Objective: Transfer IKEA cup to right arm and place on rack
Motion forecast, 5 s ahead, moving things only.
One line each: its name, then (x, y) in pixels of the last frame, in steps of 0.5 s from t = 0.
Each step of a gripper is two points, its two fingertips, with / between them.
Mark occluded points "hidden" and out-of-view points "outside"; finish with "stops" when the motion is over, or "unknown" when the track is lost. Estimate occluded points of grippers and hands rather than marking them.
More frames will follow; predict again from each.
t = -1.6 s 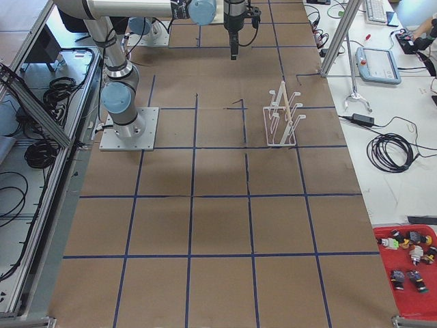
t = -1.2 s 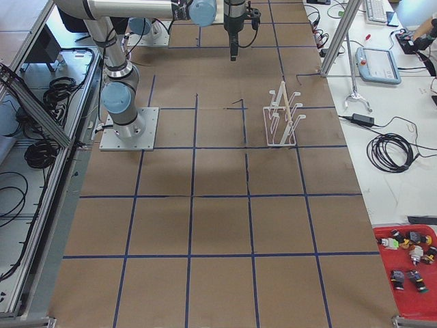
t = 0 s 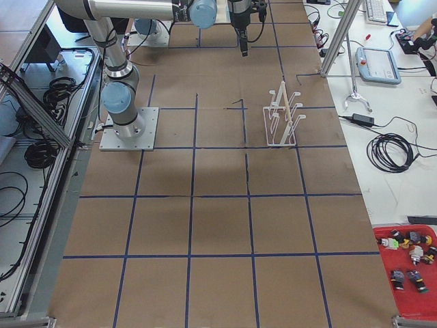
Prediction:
robot's left gripper: outside outside outside (233, 1)/(233, 9) (230, 9)/(230, 16) (229, 12)/(229, 17) (230, 13)/(230, 14) (234, 4)/(234, 4) outside outside outside
robot's right gripper: (243, 42)/(244, 56) (243, 34)/(245, 50) (244, 31)/(245, 48) (252, 27)/(252, 45) (251, 26)/(250, 44) (250, 25)/(250, 44) (251, 25)/(251, 44) (254, 19)/(251, 40) (253, 11)/(247, 32) (243, 10)/(238, 31) (240, 9)/(235, 30)

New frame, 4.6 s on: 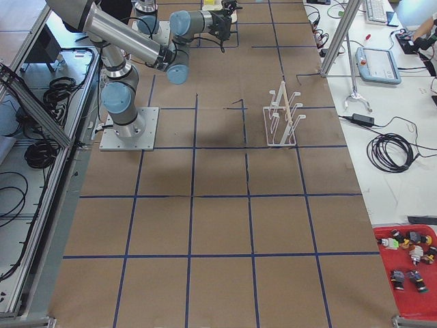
light blue cup: hidden hidden hidden (254, 13) (249, 17) stops
robot's left gripper: outside outside (261, 1)/(261, 1) (247, 13)/(247, 13) (242, 16)/(241, 16) stops
robot's right gripper: (242, 10)/(237, 30) (240, 9)/(235, 30) (241, 10)/(235, 30) (242, 13)/(235, 31) (242, 15)/(234, 33) (241, 20)/(232, 37) (247, 18)/(237, 35) (250, 15)/(241, 32) (254, 14)/(244, 32) stops

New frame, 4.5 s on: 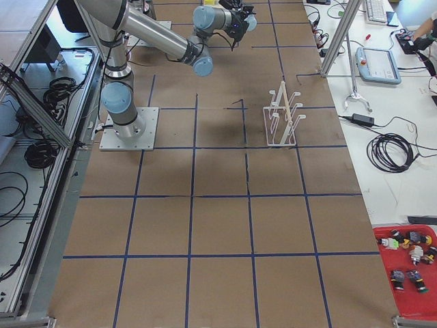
light blue cup: (248, 20) (248, 20) (248, 20) (249, 20) (259, 26) (268, 32) (279, 44) (291, 57) (301, 70) (305, 78) (303, 85)
robot's left gripper: (240, 17)/(239, 17) (240, 17)/(239, 17) (244, 16)/(238, 16) (250, 12)/(237, 11) outside outside outside outside outside outside outside
robot's right gripper: (255, 15)/(245, 31) (254, 16)/(247, 30) (254, 16)/(247, 29) (254, 16)/(247, 29) (260, 18)/(254, 31) (272, 25)/(268, 40) (287, 35)/(286, 51) (301, 47)/(302, 60) (305, 64)/(308, 75) (310, 73)/(313, 83) (309, 78)/(312, 88)

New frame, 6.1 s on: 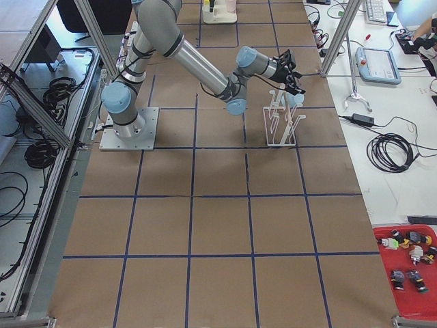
cream white cup: (209, 13) (209, 13) hidden hidden hidden hidden hidden hidden (266, 9) (262, 13) (257, 19)
robot's left gripper: (212, 5)/(212, 12) (215, 11)/(214, 18) (214, 11)/(213, 18) (211, 12)/(210, 16) (212, 8)/(212, 8) outside outside outside outside (259, 13)/(259, 13) (252, 19)/(252, 19)
robot's right gripper: (301, 79)/(305, 93) (303, 68)/(307, 83) (299, 39)/(302, 57) (279, 17)/(281, 39) (265, 8)/(264, 31) (258, 7)/(253, 28) (257, 8)/(251, 28) (257, 8)/(251, 29) (258, 9)/(251, 29) (256, 14)/(249, 33) (255, 18)/(246, 36)

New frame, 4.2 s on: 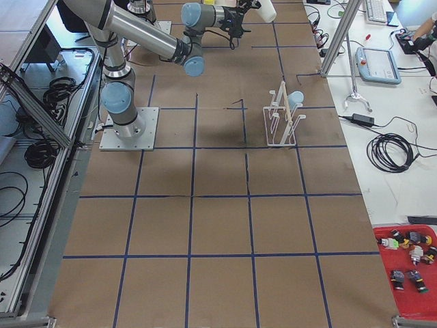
cream white cup: (266, 9) (261, 15) (256, 20) stops
robot's left gripper: (262, 6)/(262, 6) (257, 16)/(257, 16) (251, 20)/(251, 20) (250, 20)/(249, 20) (249, 21)/(249, 21) (249, 21)/(249, 21) (249, 20)/(249, 20) (249, 20)/(249, 20) (249, 20)/(249, 20) (249, 20)/(249, 20) (253, 18)/(245, 17)
robot's right gripper: (257, 9)/(251, 30) (255, 16)/(247, 35) (256, 19)/(246, 36) (261, 20)/(251, 37) (261, 21)/(250, 37) (259, 18)/(248, 34) (261, 16)/(250, 32) stops

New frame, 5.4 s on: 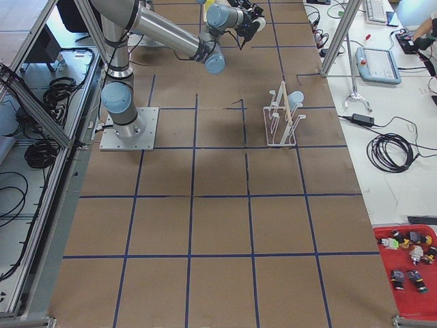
cream white cup: (257, 23) (272, 30) (285, 45) (296, 61) (302, 79) (308, 96) (310, 108) (307, 112) (304, 117) (300, 121) (300, 121)
robot's left gripper: (254, 14)/(245, 14) (250, 2)/(246, 1) outside outside outside stops
robot's right gripper: (263, 18)/(255, 30) (279, 22)/(271, 36) (295, 39)/(291, 55) (307, 63)/(304, 78) (312, 78)/(312, 91) (316, 92)/(317, 104) (316, 101)/(317, 112) (314, 104)/(315, 116) (311, 106)/(311, 117) (309, 103)/(310, 118) (311, 93)/(312, 109)

